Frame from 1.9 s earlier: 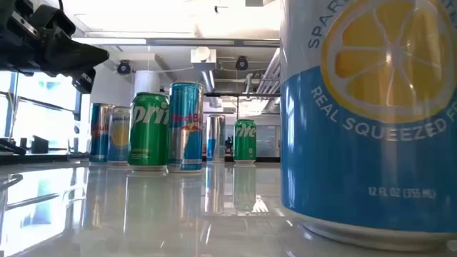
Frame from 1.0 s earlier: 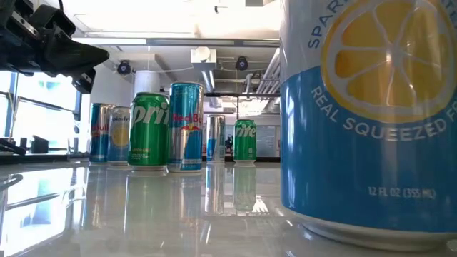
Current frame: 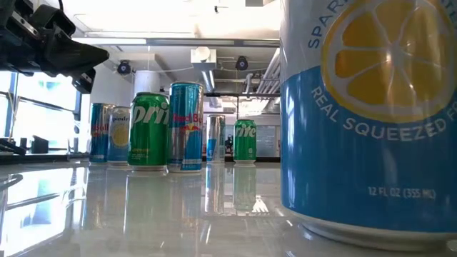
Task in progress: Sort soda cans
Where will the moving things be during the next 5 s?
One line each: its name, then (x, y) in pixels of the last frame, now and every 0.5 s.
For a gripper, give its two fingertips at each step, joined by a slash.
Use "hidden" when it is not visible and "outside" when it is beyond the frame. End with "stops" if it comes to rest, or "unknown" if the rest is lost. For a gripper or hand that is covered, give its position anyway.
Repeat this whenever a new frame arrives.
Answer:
robot's left gripper: (108, 56)/(108, 56) (108, 56)/(108, 56) (109, 29)/(109, 29) (117, 32)/(117, 32) (119, 37)/(119, 37) stops
robot's right gripper: (355, 67)/(355, 67) (355, 66)/(355, 66) outside (331, 25)/(331, 25) (319, 39)/(319, 40) (316, 64)/(317, 73) (332, 96)/(328, 104) (339, 120)/(331, 125) (322, 86)/(319, 90) (348, 57)/(349, 62) (389, 100)/(391, 100)

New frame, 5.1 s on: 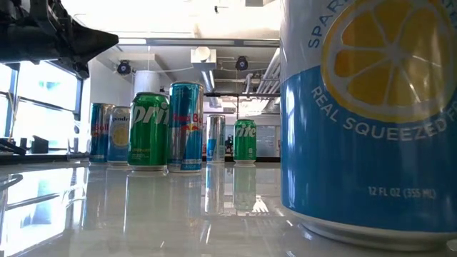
robot's left gripper: (120, 40)/(120, 40) (120, 39)/(120, 39) (119, 39)/(119, 39) (119, 39)/(119, 39) (119, 39)/(119, 39) (119, 37)/(119, 34) (130, 47)/(130, 40) (139, 78)/(144, 75) (140, 109)/(140, 113) (131, 116)/(130, 117) (130, 125)/(128, 126)
robot's right gripper: (388, 107)/(391, 106) (399, 127)/(403, 126) (401, 128)/(406, 126) (392, 112)/(398, 109) (330, 65)/(341, 68) outside/(283, 24) (269, 20)/(273, 41) stops

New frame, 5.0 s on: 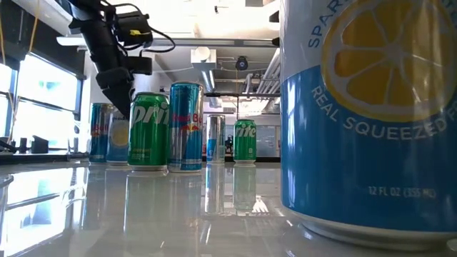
lemon Spindrift can: (120, 136) (118, 136) (174, 116) (235, 120) (251, 136) (253, 137) (253, 137) (253, 137) (253, 137) (252, 137) hidden
robot's left gripper: (130, 125)/(128, 126) (129, 121)/(125, 122) (184, 87)/(184, 85) (245, 106)/(249, 105) (255, 122)/(260, 120) (250, 99)/(254, 90) (217, 80)/(221, 71) (205, 78)/(211, 66) (205, 78)/(211, 67) (203, 83)/(210, 73) (205, 89)/(215, 77)
robot's right gripper: (268, 19)/(271, 41) (268, 15)/(271, 38) (285, 7)/(289, 31) (294, 23)/(301, 47) (292, 29)/(300, 53) (292, 41)/(301, 61) (259, 60)/(263, 75) (249, 82)/(248, 91) (250, 114)/(245, 118) (251, 120)/(247, 122) (297, 74)/(295, 78)

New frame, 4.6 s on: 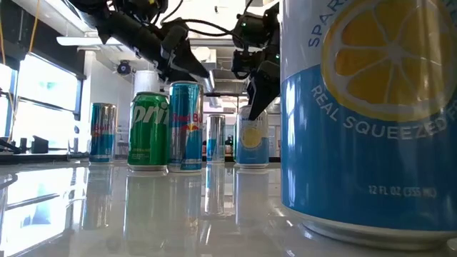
robot's left gripper: (201, 88)/(209, 79) (208, 85)/(218, 73) (211, 80)/(220, 68) (212, 78)/(221, 66) (213, 76)/(222, 64) (212, 77)/(222, 64) (212, 77)/(222, 64) (208, 86)/(217, 72) (225, 44)/(217, 13) (209, 2)/outside (200, 0)/outside
robot's right gripper: (251, 118)/(249, 120) (316, 71)/(316, 73) (347, 67)/(352, 68) (366, 112)/(370, 113) (373, 123)/(378, 124) (381, 124)/(389, 126) (375, 108)/(384, 109) (343, 88)/(354, 87) (299, 9)/(301, 31) outside outside

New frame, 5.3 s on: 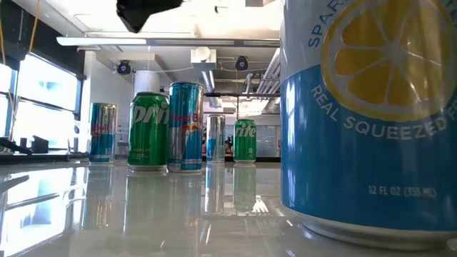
lemon Spindrift can: (376, 100) (375, 100) (369, 101) (349, 98) (302, 78) (273, 93) (291, 125) (277, 128) (273, 128) (262, 129) (259, 123)
robot's left gripper: outside outside outside outside (163, 8)/outside outside outside outside outside outside outside
robot's right gripper: outside outside/(287, 17) outside/(306, 60) (338, 8)/(302, 65) outside/(282, 2) (268, 65)/(267, 77) (286, 96)/(281, 107) (281, 91)/(281, 107) (283, 94)/(283, 107) (261, 85)/(265, 103) (245, 94)/(249, 105)

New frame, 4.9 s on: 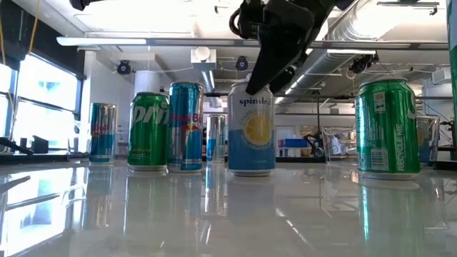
lemon Spindrift can: (251, 129) (292, 97) (333, 65) hidden hidden hidden hidden hidden hidden hidden hidden
robot's left gripper: outside outside outside (140, 2)/outside stops
robot's right gripper: (249, 95)/(252, 107) (251, 77)/(255, 86) (330, 44)/(338, 46) (362, 88)/(376, 86) (372, 115)/(388, 113) (376, 120)/(393, 118) (376, 126)/(394, 123) (375, 129)/(394, 126) (374, 129)/(394, 127) (377, 128)/(399, 124) (367, 93)/(388, 92)

